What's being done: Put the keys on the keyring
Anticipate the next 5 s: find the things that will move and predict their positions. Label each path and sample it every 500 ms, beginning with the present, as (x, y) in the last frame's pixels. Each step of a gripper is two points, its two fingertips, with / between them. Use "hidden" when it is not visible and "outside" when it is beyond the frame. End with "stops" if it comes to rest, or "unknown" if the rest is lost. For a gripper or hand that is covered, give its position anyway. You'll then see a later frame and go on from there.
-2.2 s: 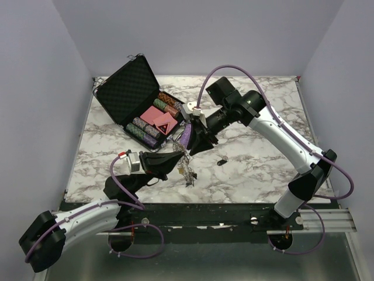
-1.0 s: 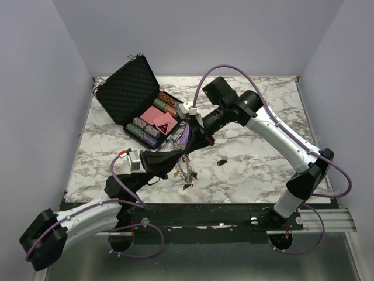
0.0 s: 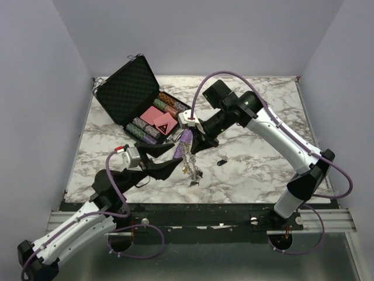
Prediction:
robot's left gripper: (175, 144)/(183, 157) (180, 145)/(189, 162) (190, 149)/(193, 155) (193, 150)/(195, 154) (195, 152)/(195, 154) (195, 152)/(196, 154) (195, 152)/(196, 153) (196, 152)/(196, 152) (188, 156)/(188, 156) (185, 152)/(185, 152) (185, 149)/(185, 149)
robot's right gripper: (191, 153)/(191, 153) (196, 153)/(196, 153) (197, 153)/(197, 153) (197, 153)/(197, 153) (197, 153)/(197, 153) (197, 153)/(197, 153) (197, 153)/(197, 153) (197, 153)/(197, 153) (198, 158)/(194, 148) (194, 148)/(191, 141) (191, 146)/(189, 142)

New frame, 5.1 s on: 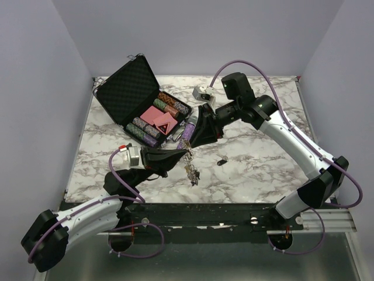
large metal keyring with keys: (189, 164) (189, 163) (190, 163) (188, 163) (185, 164) (183, 164) (184, 165) (185, 165) (180, 165) (195, 157) (212, 148)
robot's left gripper: (185, 149)/(185, 149) (185, 149)/(185, 149) (185, 149)/(185, 149) (184, 148)/(184, 148) (183, 147)/(183, 147) (184, 147)/(184, 147) (184, 148)/(184, 148) (183, 149)/(183, 149) (180, 150)/(180, 150) (187, 145)/(187, 145) (208, 132)/(208, 132)
robot's right gripper: (191, 146)/(189, 143) (191, 147)/(190, 144) (191, 149)/(189, 146) (190, 149)/(189, 148) (189, 149)/(189, 149) (189, 152)/(189, 152) (188, 152)/(188, 152) (188, 149)/(188, 149) (193, 149)/(189, 143) (203, 141)/(202, 127) (230, 115)/(240, 103)

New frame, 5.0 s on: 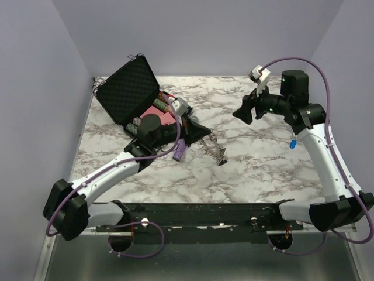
large metal keyring with keys: (213, 147) (255, 154) (282, 160) (279, 162) (271, 166) stops
robot's left gripper: (211, 130)/(211, 130) (260, 135)/(260, 135) (288, 148)/(288, 148) (277, 144)/(285, 147) (251, 139)/(264, 146) (201, 132)/(216, 142) (139, 127)/(158, 132) (132, 138)/(152, 144) stops
robot's right gripper: (234, 113)/(244, 102) (271, 96)/(287, 91) (273, 100)/(289, 97) (269, 106)/(284, 103) (267, 107)/(281, 103) (262, 114)/(274, 108) (259, 119)/(270, 111) (258, 120)/(271, 111) (259, 120)/(272, 111) (261, 114)/(274, 110) (263, 110)/(277, 108)

